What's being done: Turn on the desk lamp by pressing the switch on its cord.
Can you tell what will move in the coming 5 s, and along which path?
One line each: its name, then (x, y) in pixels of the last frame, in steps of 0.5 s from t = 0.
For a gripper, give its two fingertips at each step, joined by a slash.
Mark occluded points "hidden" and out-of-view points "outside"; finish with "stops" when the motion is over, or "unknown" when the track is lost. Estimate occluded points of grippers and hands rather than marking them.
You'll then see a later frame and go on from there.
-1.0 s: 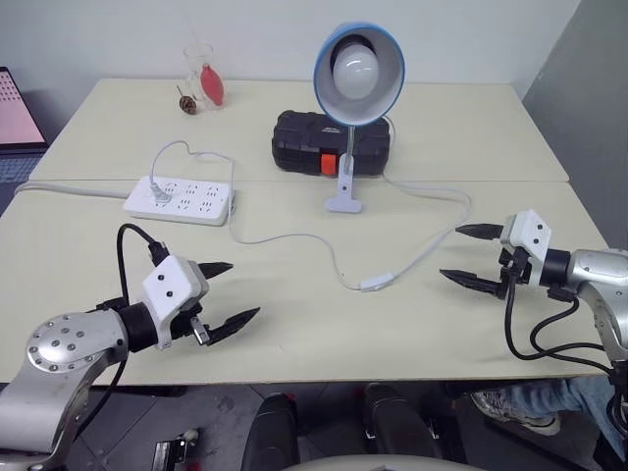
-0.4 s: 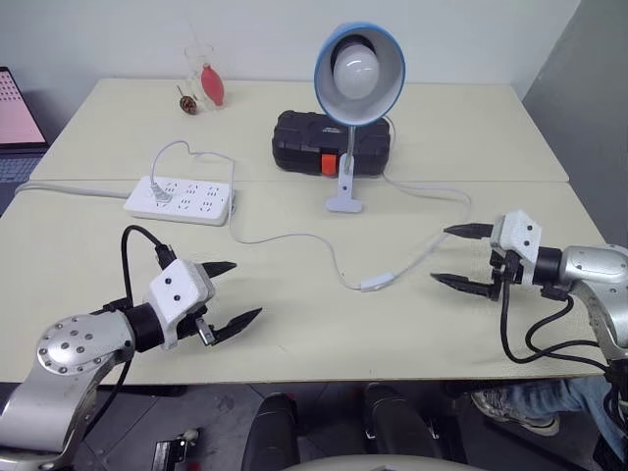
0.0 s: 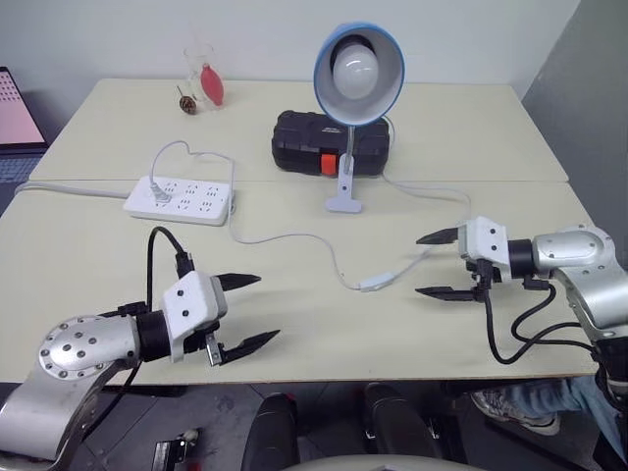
white inline cord switch: (377, 282) (377, 282) (377, 282) (374, 281) (356, 273) (340, 264) (333, 264) (331, 266) stops
left gripper: (262, 279)/(281, 330) (282, 291)/(297, 345) (280, 296)/(296, 348) (279, 298)/(295, 350) (286, 259)/(307, 310) (309, 247)/(325, 293) (322, 242)/(336, 286) (326, 247)/(336, 284) (330, 261)/(336, 279) (330, 261)/(335, 278) (327, 254)/(331, 283)
right gripper: (415, 242)/(414, 289) (389, 254)/(396, 296) (380, 259)/(391, 300) (381, 274)/(383, 286) (366, 265)/(366, 281) (352, 257)/(350, 273) (345, 257)/(343, 274) (342, 259)/(341, 274) stops

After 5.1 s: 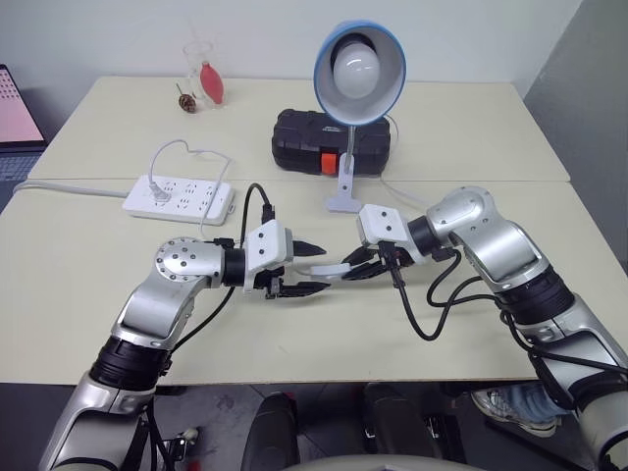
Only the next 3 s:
white inline cord switch: (331, 270) (331, 271) (332, 272) (331, 271) (329, 270) (327, 260) (326, 254)
left gripper: (327, 252)/(331, 285) (328, 260)/(332, 286) (329, 267)/(334, 282) (326, 262)/(332, 285) (320, 251)/(328, 291) (286, 252)/(300, 296) (263, 254)/(282, 296)
right gripper: (341, 263)/(341, 278) (342, 263)/(342, 279) (343, 263)/(343, 279) (342, 262)/(342, 278) (340, 261)/(340, 277) (337, 252)/(337, 268) (335, 244)/(336, 262)

